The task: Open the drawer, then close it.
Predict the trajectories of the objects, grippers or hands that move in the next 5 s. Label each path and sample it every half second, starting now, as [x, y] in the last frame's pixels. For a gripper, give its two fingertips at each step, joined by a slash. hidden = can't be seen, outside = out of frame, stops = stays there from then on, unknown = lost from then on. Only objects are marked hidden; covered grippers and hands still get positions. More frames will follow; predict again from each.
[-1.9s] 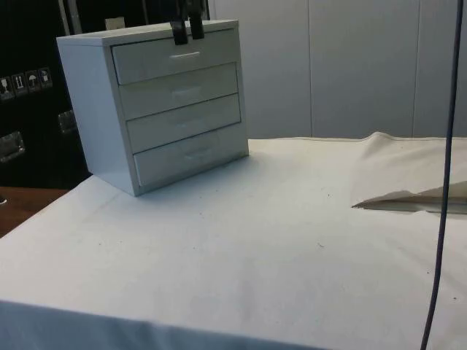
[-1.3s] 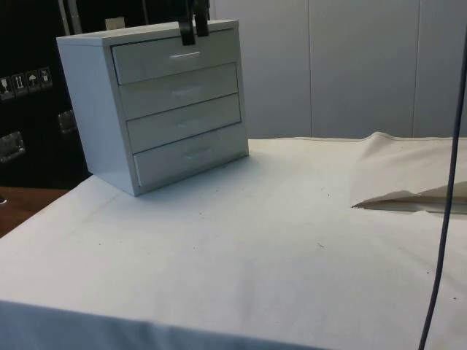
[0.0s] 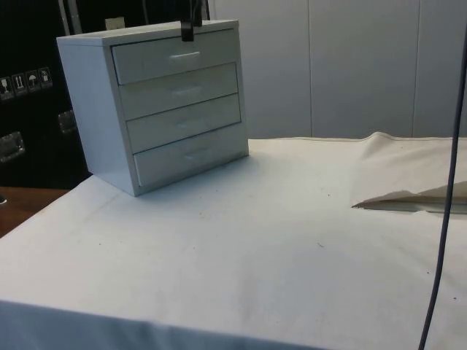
white drawer with handle: [163, 55] [163, 55] [163, 55] [163, 55] [163, 55] [164, 56] [164, 56] [166, 57] [169, 57] [171, 57] [175, 57]
black robot gripper: [188, 40]/[197, 26] [182, 55]/[189, 39] [183, 58]/[187, 40] [184, 65]/[185, 46] [184, 72]/[183, 52] [185, 75]/[182, 57] [185, 71]/[183, 61] [186, 69]/[185, 64] [189, 69]/[188, 64] [193, 68]/[191, 64] [198, 68]/[196, 64]

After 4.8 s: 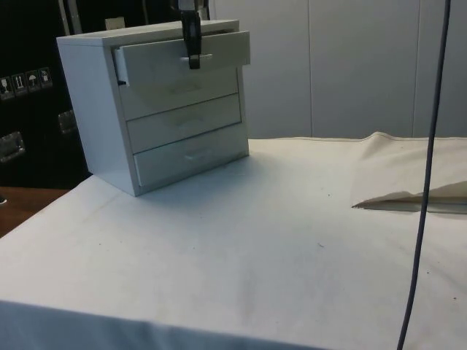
white drawer with handle: [173, 57] [178, 57] [183, 57] [186, 58] [189, 58] [191, 58] [192, 58] [195, 59] [198, 61] [204, 62] [204, 62]
black robot gripper: [195, 68]/[193, 64] [202, 68]/[201, 64] [210, 68]/[208, 64] [215, 67]/[213, 64] [218, 66]/[216, 63] [221, 66]/[219, 63] [224, 66]/[222, 63] [228, 68]/[225, 65] [232, 71]/[229, 68] [241, 71]/[237, 68] [241, 71]/[237, 68]

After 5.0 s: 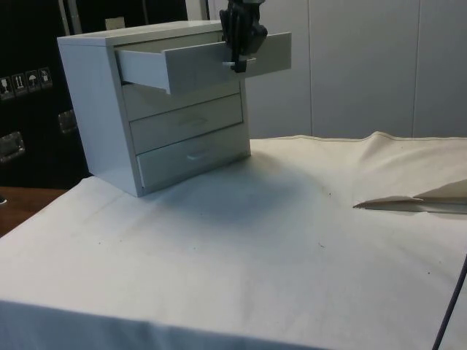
white drawer with handle: [204, 62] [202, 70] [200, 77] stops
black robot gripper: [241, 71]/[237, 68] [245, 71]/[233, 63] [249, 72]/[229, 58] [260, 75]/[234, 57] [271, 84]/[244, 65] [271, 92]/[244, 73] [272, 110]/[245, 89] [273, 116]/[244, 94] [271, 118]/[243, 96] [265, 116]/[248, 101] [257, 113]/[254, 110]

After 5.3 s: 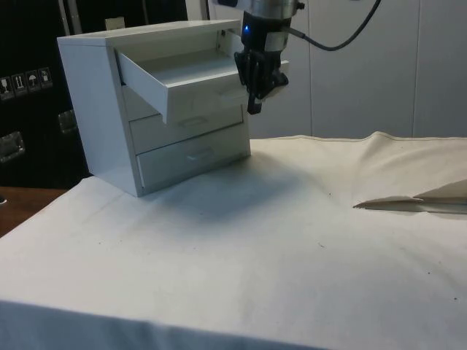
white drawer with handle: [200, 79] [200, 79] [200, 79] [200, 79] [200, 79] [200, 79] [200, 77] [199, 73] [197, 68] [194, 64] [189, 60]
black robot gripper: [255, 112]/[252, 109] [255, 109]/[251, 106] [252, 103]/[248, 101] [247, 97]/[244, 95] [241, 96]/[237, 93] [236, 91]/[232, 89] [234, 85]/[231, 82] [232, 76]/[229, 74] [229, 68]/[225, 66] [225, 61]/[222, 59] [220, 55]/[217, 53]

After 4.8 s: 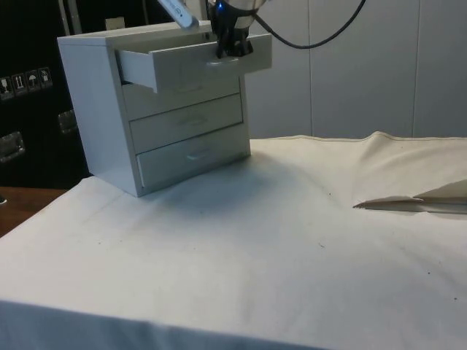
white drawer with handle: [191, 61] [185, 59] [178, 58] [172, 57] [167, 57] stops
black robot gripper: [223, 57]/[219, 55] [217, 52]/[213, 49] [211, 47]/[207, 44] [204, 47]/[201, 45] [198, 47]/[194, 45] [195, 44]/[191, 42] [202, 38]/[199, 36] [211, 36]/[207, 34] [216, 38]/[213, 36] [217, 43]/[213, 41] [217, 47]/[214, 44]

